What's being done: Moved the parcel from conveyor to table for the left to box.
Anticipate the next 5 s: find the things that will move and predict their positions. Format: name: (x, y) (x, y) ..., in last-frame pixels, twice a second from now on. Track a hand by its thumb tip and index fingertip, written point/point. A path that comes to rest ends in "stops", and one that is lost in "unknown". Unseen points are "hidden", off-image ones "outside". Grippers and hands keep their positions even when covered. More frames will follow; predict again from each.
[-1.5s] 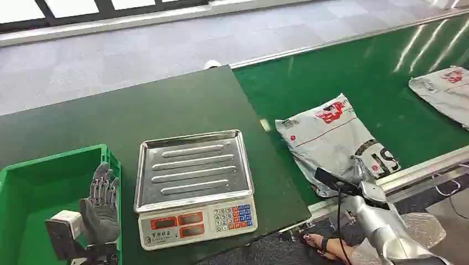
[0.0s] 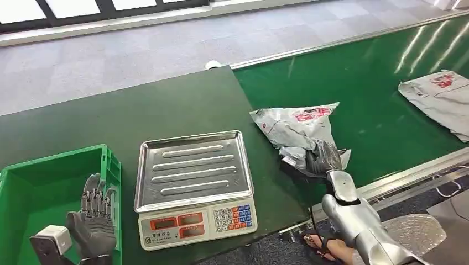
grey mailer bag with bold black logo: (302, 138) (276, 124) (251, 110) (182, 135) (156, 167) (158, 176) (162, 183) (166, 190) (166, 192) (174, 195) (174, 201)
grey mailer bag with faded logo and loose strip: (444, 103) (440, 104) (437, 105) (435, 106) (432, 107) (428, 109) (425, 110) (423, 112) (420, 113) (416, 114) (413, 118)
left robot hand: (70, 214)/(92, 174) (76, 214)/(98, 174) (82, 214)/(104, 174) (91, 208)/(110, 169) (90, 211)/(106, 173) (93, 208)/(98, 168) (103, 190)/(80, 148) (113, 173)/(63, 129) (126, 171)/(92, 128) (156, 206)/(164, 164) (156, 212)/(177, 168)
right robot hand: (308, 155)/(315, 142) (304, 150)/(308, 131) (300, 144)/(301, 121) (244, 159)/(239, 133) (219, 185)/(212, 151) (217, 196)/(212, 151) (215, 204)/(217, 153) (213, 211)/(222, 155) (214, 210)/(226, 153) (232, 199)/(243, 138) (262, 183)/(295, 122)

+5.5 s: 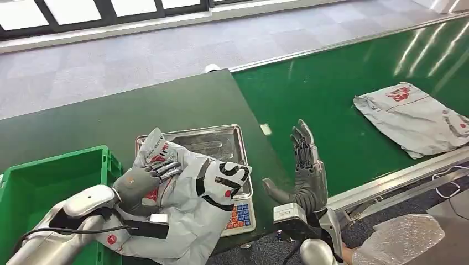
grey mailer bag with bold black logo: (176, 201) (175, 200) (175, 199) (175, 199) (175, 199) (175, 200) (176, 203) (176, 207) (161, 201) (160, 198) (119, 148)
grey mailer bag with faded logo and loose strip: (409, 119) (406, 121) (403, 122) (401, 123) (398, 124) (395, 126) (391, 127) (388, 129) (385, 130) (381, 131) (376, 132)
left robot hand: (158, 210)/(181, 171) (157, 209)/(180, 170) (147, 199)/(166, 167) (146, 198)/(163, 166) (156, 206)/(172, 168) (162, 214)/(181, 171) (165, 217)/(191, 176) (168, 217)/(191, 194) (156, 194)/(169, 178) (149, 196)/(164, 178) (112, 176)/(117, 146)
right robot hand: (265, 180)/(300, 120) (266, 180)/(302, 120) (268, 182)/(305, 122) (271, 183)/(308, 123) (272, 183)/(311, 122) (273, 181)/(312, 121) (273, 176)/(311, 116) (271, 171)/(309, 112) (270, 178)/(308, 119) (273, 182)/(311, 122) (273, 184)/(312, 122)

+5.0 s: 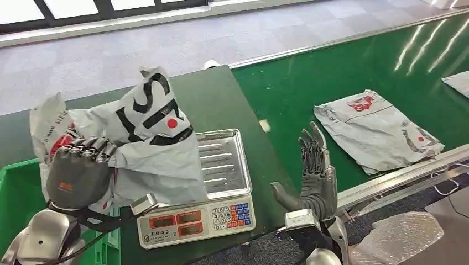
grey mailer bag with bold black logo: (119, 148) (67, 143) (58, 150) (48, 158) (27, 174) (18, 187) (28, 196) stops
grey mailer bag with faded logo and loose strip: (376, 132) (372, 133) (367, 134) (363, 136) (359, 137) (355, 139) (350, 140) (346, 141) (341, 143) (337, 144) (332, 146)
narrow grey mailer bag with red print: (468, 88) (468, 89) (468, 91) (467, 93) (465, 95) (464, 97) (461, 99) (459, 101) (456, 103) (454, 105) (451, 107)
left robot hand: (112, 176)/(117, 146) (60, 168)/(54, 142) (46, 174)/(37, 148) (32, 181)/(19, 154) (15, 190)/(0, 165) outside (66, 190)/(20, 148) (15, 220)/(0, 189) (0, 231)/(2, 174) (1, 232)/(19, 165) (5, 212)/(40, 160)
right robot hand: (273, 184)/(312, 122) (274, 182)/(312, 122) (275, 182)/(313, 124) (276, 183)/(315, 126) (274, 186)/(311, 129) (273, 188)/(310, 131) (273, 193)/(309, 134) (278, 180)/(321, 128) (322, 157)/(336, 109) (365, 156)/(387, 118) (371, 163)/(392, 135)

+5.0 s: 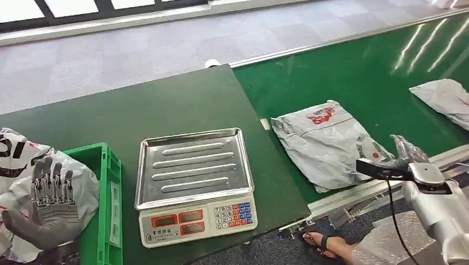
grey mailer bag with faded logo and loose strip: (332, 146) (328, 148) (322, 149) (322, 152) (316, 151) (310, 151) (291, 145) (258, 134) (251, 126) (244, 109) (195, 118)
narrow grey mailer bag with red print: (451, 107) (449, 109) (446, 111) (442, 113) (437, 115) (432, 115) (427, 115) (427, 117) (424, 119) (421, 120) (418, 122)
left robot hand: (5, 212)/(40, 160) (12, 207)/(45, 160) (14, 206)/(47, 160) (40, 195)/(72, 154) (38, 200)/(72, 158) (33, 208)/(66, 164) (27, 215)/(61, 168) (25, 216)/(59, 167) (30, 215)/(63, 167) (44, 209)/(78, 162) (57, 200)/(90, 156)
right robot hand: (371, 163)/(392, 135) (339, 154)/(350, 127) (331, 164)/(342, 135) (337, 183)/(347, 161) (328, 182)/(336, 162) (321, 177)/(329, 163) (309, 174)/(318, 161) (285, 171)/(300, 158) (284, 174)/(302, 159) (278, 161)/(300, 147) (238, 157)/(253, 143)

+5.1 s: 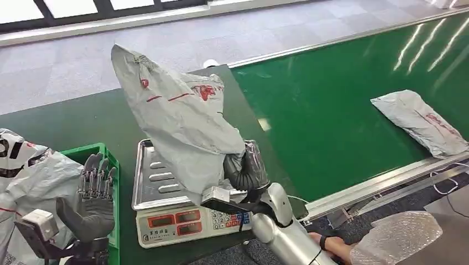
grey mailer bag with faded logo and loose strip: (183, 122) (180, 129) (177, 141) (174, 154) (169, 171) (169, 171) (173, 171) (180, 171) (181, 172) (178, 175) (172, 175)
narrow grey mailer bag with red print: (418, 122) (415, 124) (411, 125) (407, 127) (402, 128) (399, 130) (394, 131) (390, 132) (385, 134) (381, 135) (376, 137)
left robot hand: (59, 198)/(92, 154) (59, 199)/(93, 155) (62, 201)/(93, 158) (65, 204)/(94, 161) (41, 208)/(67, 160) (74, 190)/(32, 135) (152, 204)/(170, 151) (165, 208)/(195, 171) (168, 206)/(194, 177) (169, 203)/(185, 181) (165, 204)/(179, 182)
right robot hand: (228, 157)/(242, 143) (223, 160)/(237, 145) (218, 170)/(236, 137) (213, 180)/(235, 128) (241, 181)/(261, 119) (289, 195)/(336, 123) (290, 187)/(348, 124) (294, 187)/(352, 127) stops

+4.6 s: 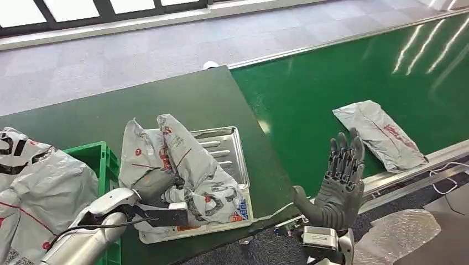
grey mailer bag with faded logo and loose strip: (177, 176) (171, 174) (162, 171) (139, 143) (84, 122) (35, 142) (20, 161) (24, 171) (30, 175) (31, 169) (30, 171)
narrow grey mailer bag with red print: (380, 135) (376, 137) (371, 139) (367, 140) (362, 141) (358, 142) (353, 143) (349, 145) (344, 146) (340, 147) (334, 149)
left robot hand: (169, 203)/(183, 182) (164, 204)/(178, 181) (158, 203)/(172, 177) (146, 180)/(153, 154) (110, 165)/(115, 135) (57, 174)/(53, 146) (38, 195)/(31, 166) (41, 206)/(33, 177) (49, 210)/(36, 179) (61, 199)/(30, 159) outside
right robot hand: (297, 187)/(354, 128) (295, 187)/(352, 127) (293, 186)/(349, 127) (297, 188)/(355, 129) (301, 188)/(360, 130) (303, 186)/(364, 131) (300, 187)/(360, 130) (299, 187)/(357, 129) (297, 187)/(356, 129) (298, 187)/(359, 128) (305, 186)/(371, 133)

